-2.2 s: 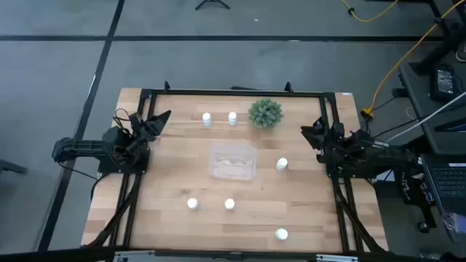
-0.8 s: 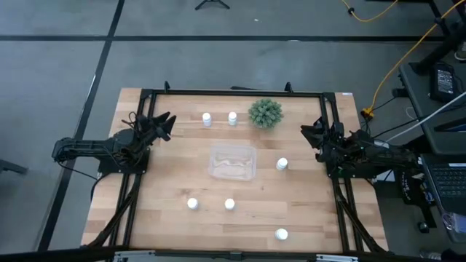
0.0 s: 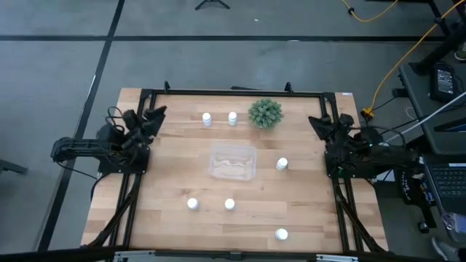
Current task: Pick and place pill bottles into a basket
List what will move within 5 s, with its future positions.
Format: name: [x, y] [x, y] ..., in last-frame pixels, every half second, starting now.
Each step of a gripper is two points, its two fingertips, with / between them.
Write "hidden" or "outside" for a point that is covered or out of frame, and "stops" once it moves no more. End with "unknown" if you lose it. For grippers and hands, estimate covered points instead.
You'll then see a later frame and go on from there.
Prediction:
white pill bottle: [207, 119] [207, 119] [207, 119] [207, 119] hidden hidden hidden hidden [213, 127] [219, 135] [225, 144]
robot's left gripper: [166, 106]/[165, 114] [195, 93]/[203, 110] [197, 89]/[203, 106] [200, 102]/[204, 116] [207, 108]/[211, 121] [206, 111]/[210, 123] [207, 115]/[210, 125] [207, 119]/[209, 124] [211, 122]/[212, 128] [215, 143]/[212, 150] [222, 147]/[219, 154]
robot's right gripper: [310, 120]/[309, 117] [298, 107]/[300, 102] [285, 110]/[287, 105] [285, 112]/[287, 107] [286, 113]/[287, 108] [286, 115]/[288, 110] [286, 115]/[288, 110] [286, 115]/[288, 110] [285, 113]/[287, 108] [285, 102]/[286, 97] [284, 107]/[285, 102]

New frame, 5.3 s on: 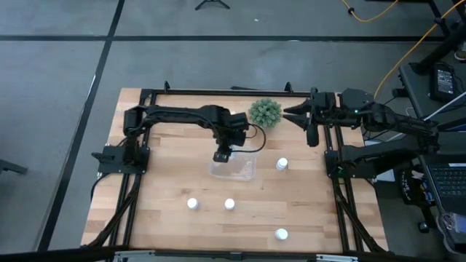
white pill bottle: [229, 150] hidden hidden hidden hidden [221, 156] stops
robot's left gripper: [231, 148]/[229, 155] [227, 152]/[225, 159] [219, 154]/[217, 161] [223, 150]/[221, 160] [225, 138]/[223, 152] [211, 98]/[217, 115] [196, 84]/[206, 101] stops
robot's right gripper: [283, 117]/[284, 111] [283, 121]/[284, 115] [283, 121]/[284, 115] [283, 121]/[284, 115] [283, 121]/[284, 116] [280, 139]/[280, 131] [282, 161]/[289, 145] [278, 161]/[289, 149] [276, 165]/[287, 151] [276, 167]/[288, 154] [276, 169]/[287, 156]

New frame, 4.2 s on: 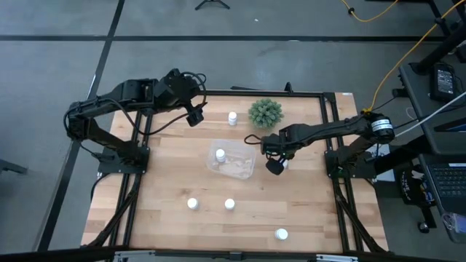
robot's left gripper: [198, 85]/[207, 102] [198, 86]/[207, 103] [198, 87]/[207, 103] [201, 89]/[209, 106] [207, 95]/[214, 112] [204, 90]/[212, 107] [192, 77]/[202, 93] [184, 71]/[196, 87] [166, 65]/[180, 81] [171, 70]/[183, 85] [175, 73]/[187, 88]
robot's right gripper: [276, 166]/[287, 152] [276, 169]/[288, 156] [276, 170]/[288, 157] [275, 172]/[287, 160] [277, 170]/[285, 161] [278, 170]/[282, 164] [259, 154]/[262, 146] [244, 152]/[245, 144] [243, 160]/[245, 153] [245, 164]/[247, 157] [245, 166]/[248, 156]

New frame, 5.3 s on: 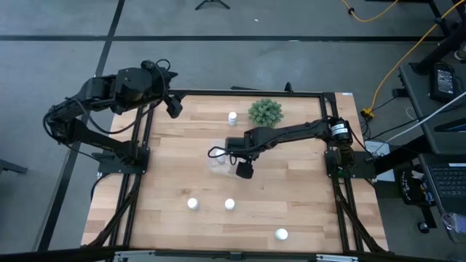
robot's left gripper: [178, 74]/[189, 90] [179, 75]/[190, 91] [202, 101]/[207, 118] [221, 106]/[224, 120] [224, 111]/[229, 122] [230, 108]/[236, 121] [230, 108]/[237, 120] [229, 109]/[236, 121] [230, 112]/[236, 121] [233, 116]/[236, 121] [236, 109]/[239, 115]
robot's right gripper: [243, 166]/[246, 154] [235, 140]/[239, 125] [256, 105]/[266, 89] [263, 109]/[272, 94] [286, 82]/[298, 66] stops

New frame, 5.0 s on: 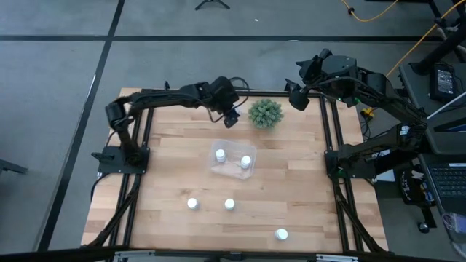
white pill bottle: [237, 111] [232, 128] [234, 148] hidden hidden hidden hidden hidden [234, 155] stops
robot's left gripper: [236, 109]/[239, 115] [233, 123]/[236, 130] [232, 144]/[235, 151] [232, 156]/[234, 164] [239, 148]/[241, 155] [234, 149]/[236, 156] [234, 149]/[238, 160] [236, 132]/[241, 147] [186, 86]/[202, 97] [165, 88]/[180, 100] [168, 100]/[181, 113]
robot's right gripper: [286, 80]/[296, 64] [284, 83]/[293, 66] [278, 97]/[283, 80] [277, 111]/[280, 93] [278, 115]/[280, 97] [279, 116]/[281, 97] [279, 116]/[280, 97] [280, 118]/[281, 100] [292, 156]/[286, 137] [271, 196]/[272, 181] [279, 220]/[291, 214]

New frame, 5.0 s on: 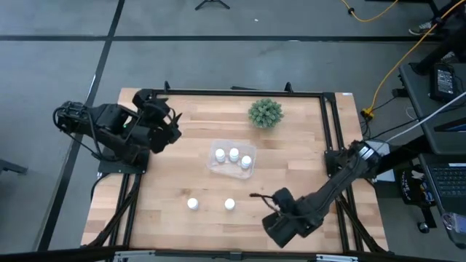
white pill bottle: hidden hidden hidden hidden [280, 233] hidden hidden hidden [236, 167] [232, 166] [231, 167]
robot's left gripper: [168, 100]/[181, 113] [170, 102]/[184, 115] [174, 105]/[187, 118] [175, 108]/[188, 121] [175, 108]/[188, 122] [175, 108]/[188, 122] [175, 108]/[188, 122] [177, 108]/[190, 121] [178, 110]/[191, 121] [181, 112]/[195, 123] [181, 111]/[195, 121]
robot's right gripper: [279, 220]/[291, 214] [284, 222]/[296, 218] [275, 228]/[292, 222] [274, 237]/[291, 233] [274, 237]/[291, 234] [277, 238]/[288, 236] [273, 240]/[280, 237] [259, 214]/[263, 207] [242, 173]/[243, 165] stops

